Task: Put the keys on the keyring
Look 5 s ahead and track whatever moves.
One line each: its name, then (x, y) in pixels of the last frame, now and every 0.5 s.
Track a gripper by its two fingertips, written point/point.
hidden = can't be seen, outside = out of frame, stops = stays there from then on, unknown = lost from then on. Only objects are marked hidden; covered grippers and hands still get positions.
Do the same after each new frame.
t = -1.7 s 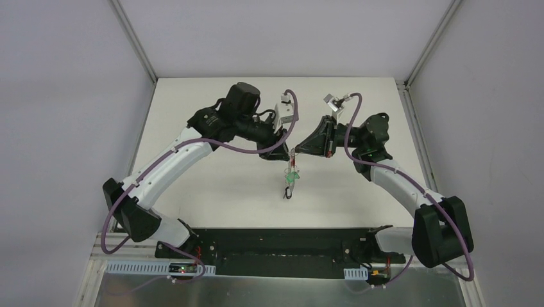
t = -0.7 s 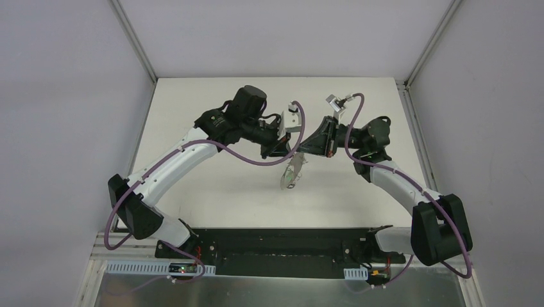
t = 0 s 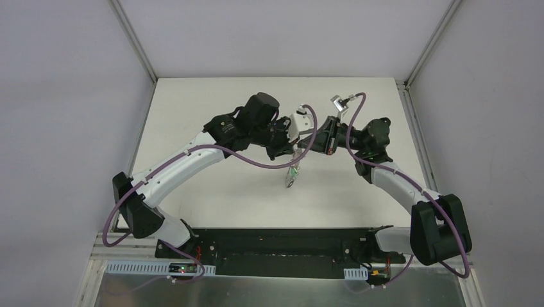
key with green tag: (294, 170) (296, 170) (300, 169) (297, 168) (291, 169) (291, 168) (290, 170) (303, 178) (303, 177) (301, 177) (296, 177)
key with black tag: (290, 183) (293, 181) (293, 178) (292, 181) (294, 183) (299, 188) (300, 197) (297, 188) stops

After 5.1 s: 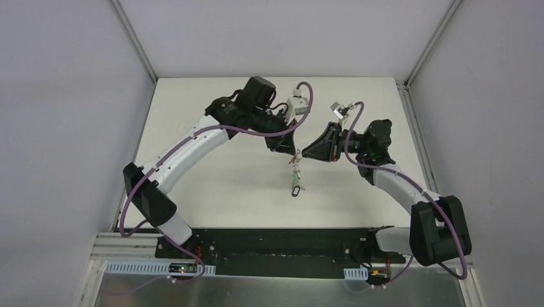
large flat metal keyring: (297, 171) (294, 176) (294, 181) (296, 181) (296, 177) (297, 172) (296, 169) (293, 165) (289, 164) (284, 164) (270, 172)
key with red tag: (292, 159) (291, 167) (294, 170) (292, 173) (294, 166) (294, 165) hidden hidden hidden hidden hidden
key with green tag: (296, 177) (294, 181) (301, 182) (303, 184) (300, 180) (299, 177) (293, 176) (289, 166) (293, 165) (297, 165) hidden
robot's left gripper: (296, 151)/(297, 152) (294, 159)/(295, 159) (296, 162)/(296, 163) (294, 160)/(296, 164) (289, 152)/(293, 169) (293, 149)/(297, 165) (296, 155)/(297, 160) (293, 156)/(294, 157) (285, 151)/(286, 152) (272, 150)/(272, 151) (245, 151)/(246, 152)
robot's right gripper: (302, 153)/(302, 151) (300, 160)/(299, 153) (296, 163)/(296, 160) (296, 163)/(296, 163) (297, 157)/(297, 157) (298, 152)/(298, 152) (299, 150)/(299, 150) (301, 147)/(301, 147) (300, 152)/(300, 149) (306, 147)/(307, 144) (307, 148)/(308, 144)

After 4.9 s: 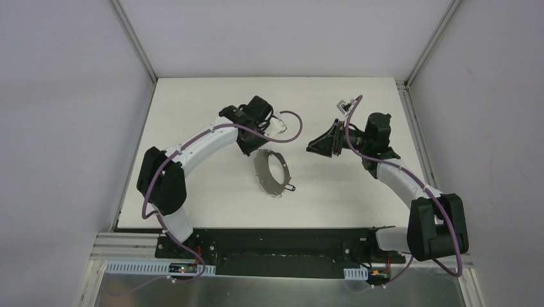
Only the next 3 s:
large flat metal keyring: (272, 172) (263, 170) (255, 168) stops
robot's left gripper: (248, 150)/(248, 151) (232, 151)/(233, 152) (225, 148)/(227, 152) (217, 143)/(221, 149) (194, 121)/(216, 135) (171, 127)/(200, 134) (184, 139)/(211, 146)
robot's right gripper: (307, 148)/(308, 144) (307, 148)/(309, 145) (308, 148)/(310, 145) (309, 148)/(311, 144) (314, 136)/(328, 127) (325, 137)/(345, 132) (329, 138)/(350, 132)

